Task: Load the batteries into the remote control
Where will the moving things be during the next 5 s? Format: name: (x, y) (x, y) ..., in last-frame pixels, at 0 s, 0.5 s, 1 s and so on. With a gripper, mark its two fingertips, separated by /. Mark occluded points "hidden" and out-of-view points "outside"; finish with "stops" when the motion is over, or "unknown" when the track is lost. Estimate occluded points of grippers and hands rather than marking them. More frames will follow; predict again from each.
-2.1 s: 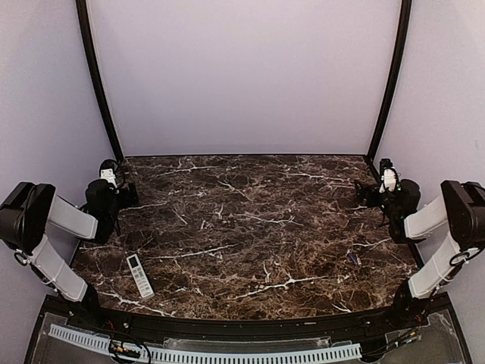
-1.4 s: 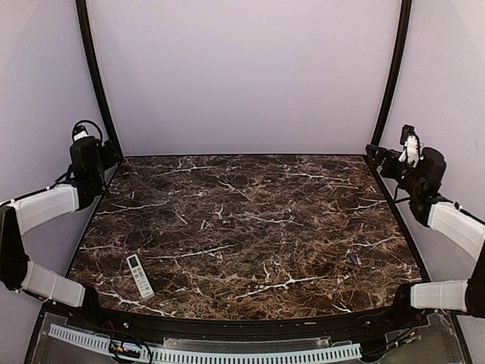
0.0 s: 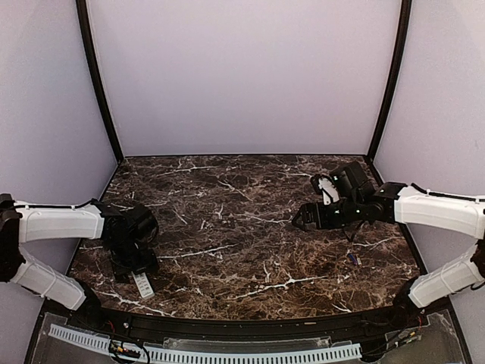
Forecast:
white remote control: (140, 275) (172, 238) (203, 201) (243, 179) (269, 170) (286, 162) (283, 159) (273, 170) (272, 168) (272, 159) (273, 159)
white battery cover: hidden hidden hidden hidden hidden hidden (289, 182) (281, 189) (281, 187) (285, 178) (289, 177)
robot's left gripper: (130, 282)/(155, 272) (149, 276)/(158, 273) (176, 221)/(187, 219) (281, 169)/(288, 183) (290, 166)/(295, 183) (288, 161)/(295, 180) (254, 138)/(279, 164) (257, 146)/(276, 151) (263, 151)/(268, 152) (257, 148)/(262, 149) (257, 144)/(261, 144)
robot's right gripper: (293, 222)/(318, 220) (289, 219)/(314, 216) (289, 197)/(307, 188) (333, 141)/(316, 109) (292, 171)/(277, 147) (284, 162)/(277, 147) (272, 154)/(278, 144) (260, 164)/(268, 154) (259, 164)/(267, 153) (273, 187)/(289, 159) (269, 184)/(277, 169)

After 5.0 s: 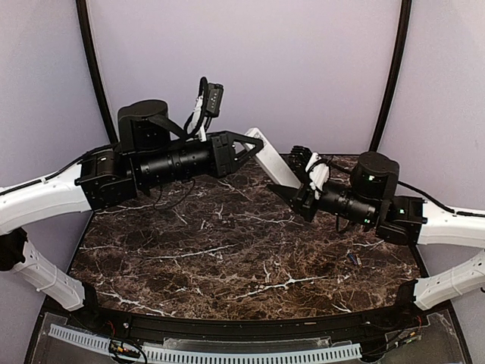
white remote control: (273, 159) (272, 155) (269, 154) (258, 148) (244, 134) (245, 131) (246, 132) (245, 133) (242, 131) (245, 132) (248, 134)
white battery cover: (289, 177) (289, 172) (287, 170) (279, 162) (268, 145) (271, 141) (273, 141) (271, 143) (268, 141) (272, 142) (276, 143)
robot's left gripper: (257, 143)/(261, 144) (251, 142)/(265, 142) (262, 150)/(270, 150) (260, 153)/(265, 154) (242, 126)/(247, 126) (243, 127)/(247, 127) (243, 125)/(246, 125) (241, 127)/(245, 127) (238, 124)/(242, 124) (242, 126)/(246, 126) (242, 125)/(245, 126)
robot's right gripper: (268, 185)/(277, 169) (273, 181)/(280, 167) (267, 178)/(274, 163) (268, 166)/(288, 134) (272, 146)/(274, 140) (261, 142)/(258, 141) (265, 141)/(262, 139) (268, 153)/(265, 146) (268, 141)/(267, 137) (255, 132)/(252, 131) (261, 137)/(259, 136)

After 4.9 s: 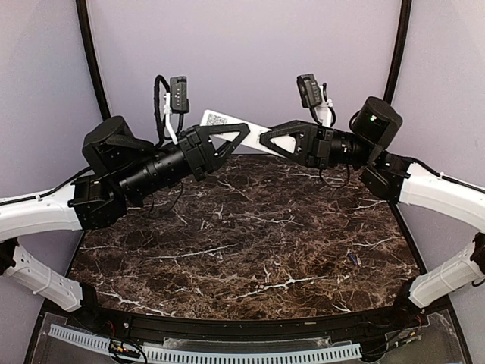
white remote control: (248, 133) (246, 136) (243, 133) (242, 133) (240, 130) (238, 132) (228, 134) (198, 135) (179, 138) stops
white battery cover: (277, 143) (274, 144) (270, 141) (270, 141) (269, 137) (268, 138) (269, 141) (280, 149) hidden hidden hidden
robot's left gripper: (242, 125)/(245, 126) (242, 131)/(246, 131) (237, 128)/(241, 127) (238, 128)/(242, 128) (236, 125)/(240, 125) (236, 128)/(239, 128) (229, 130)/(234, 130) (206, 132)/(212, 132) (175, 135)/(181, 134) stops
robot's right gripper: (261, 137)/(259, 136) (267, 149)/(265, 145) (278, 146)/(275, 141) (288, 145)/(286, 144) (282, 146)/(282, 146) (282, 145)/(282, 145) (282, 147)/(282, 147) (286, 150)/(286, 150) (290, 206)/(291, 206) (289, 240)/(289, 240) (290, 259)/(293, 251)

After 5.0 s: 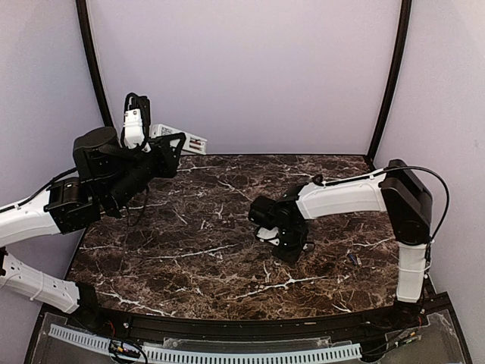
white remote control: (179, 140) (198, 146) (218, 153) (226, 156) (226, 155) (232, 185) (242, 257) (238, 273) (237, 278) stops
robot's left gripper: (177, 136)/(183, 136) (187, 139)/(193, 139) (216, 148)/(220, 148) (225, 153)/(229, 153) (225, 152)/(229, 152) (210, 151)/(234, 153) (159, 130)/(188, 130) (161, 135)/(192, 138) (160, 134)/(192, 139) (161, 134)/(194, 141) (166, 136)/(199, 148)
robot's right gripper: (289, 259)/(293, 251) (265, 200)/(284, 168) (232, 196)/(244, 150) (226, 175)/(236, 145) (230, 169)/(235, 152) (236, 185)/(240, 170) (249, 270)/(251, 259) (241, 285)/(243, 275) (243, 289)/(244, 273) (244, 258)/(249, 245) (332, 230)/(345, 230)

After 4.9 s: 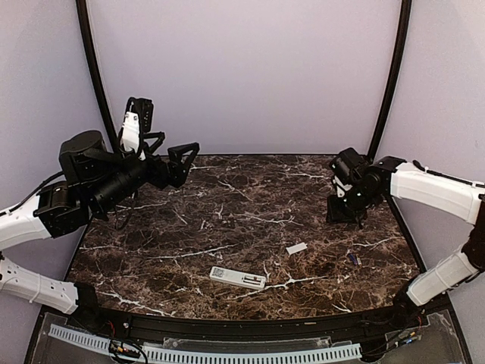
blue-purple battery: (352, 259) (353, 259) (352, 257) (349, 252) (340, 239) (299, 204) (251, 186) (237, 184) hidden hidden (233, 171)
copper-coloured battery: (358, 259) (360, 259) (368, 260) (377, 260) (383, 260) stops
robot's left gripper: (166, 136)/(198, 146) (169, 137)/(199, 154) (170, 136)/(200, 156) (170, 138)/(200, 159) (171, 139)/(201, 161) (191, 153)/(217, 175) (216, 172)/(230, 186) (228, 182)/(237, 192) (230, 179)/(236, 184) (233, 179)/(234, 180) (228, 169)/(230, 170)
robot's right gripper: (327, 220)/(339, 219) (346, 254)/(358, 254) (345, 258)/(352, 259) (341, 259)/(342, 259) (333, 237)/(334, 238) (302, 204)/(303, 204) (251, 189)/(252, 187) (234, 193)/(234, 191) (234, 189)/(235, 187) (234, 186)/(235, 184) (233, 194)/(251, 161)

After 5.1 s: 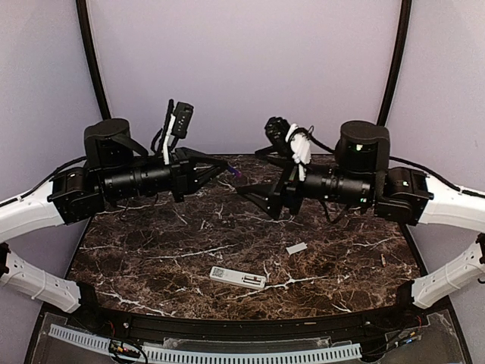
blue-purple battery: (233, 171) (228, 144) (229, 141) (230, 142) (230, 146) (239, 163) (261, 204) (284, 245) (283, 259) (276, 257) (269, 253)
robot's left gripper: (225, 164)/(227, 165) (217, 135)/(217, 136) (219, 135)/(219, 136) (219, 135)/(219, 136) (219, 136)/(219, 137) (204, 153)/(216, 180) (215, 240)/(211, 273) (220, 264)/(212, 294) (221, 271)/(217, 296) (224, 274)/(221, 295) (224, 273)/(223, 295)
robot's right gripper: (238, 188)/(256, 154) (246, 158)/(247, 144) (237, 144)/(237, 140) (235, 149)/(235, 141) (234, 147)/(234, 146) (252, 159)/(252, 158) (276, 224)/(278, 224) (296, 250)/(297, 249) (286, 260)/(287, 259) (279, 257)/(280, 257) (268, 257)/(269, 257)

